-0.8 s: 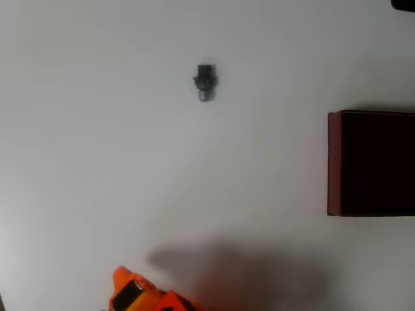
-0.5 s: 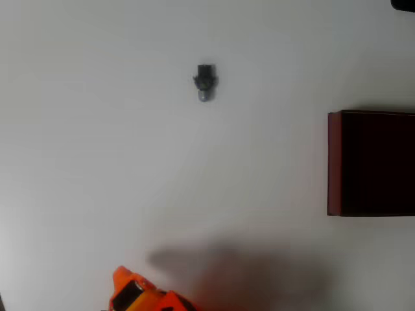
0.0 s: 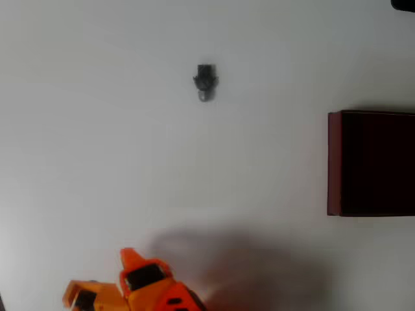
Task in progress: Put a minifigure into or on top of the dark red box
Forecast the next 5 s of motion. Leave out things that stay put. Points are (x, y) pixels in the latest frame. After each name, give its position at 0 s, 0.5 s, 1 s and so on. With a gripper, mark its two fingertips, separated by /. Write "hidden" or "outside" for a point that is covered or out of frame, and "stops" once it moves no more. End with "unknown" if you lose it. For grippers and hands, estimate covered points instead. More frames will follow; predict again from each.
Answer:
orange robot gripper: (123, 251)/(131, 249) (145, 210)/(157, 207) (166, 170)/(184, 166) (188, 129)/(210, 124) (198, 102)/(224, 99) (196, 84)/(219, 83) (187, 73)/(202, 71) (231, 79)/(244, 75) (288, 101)/(300, 95) (358, 173)/(371, 168) (273, 203)/(283, 199)

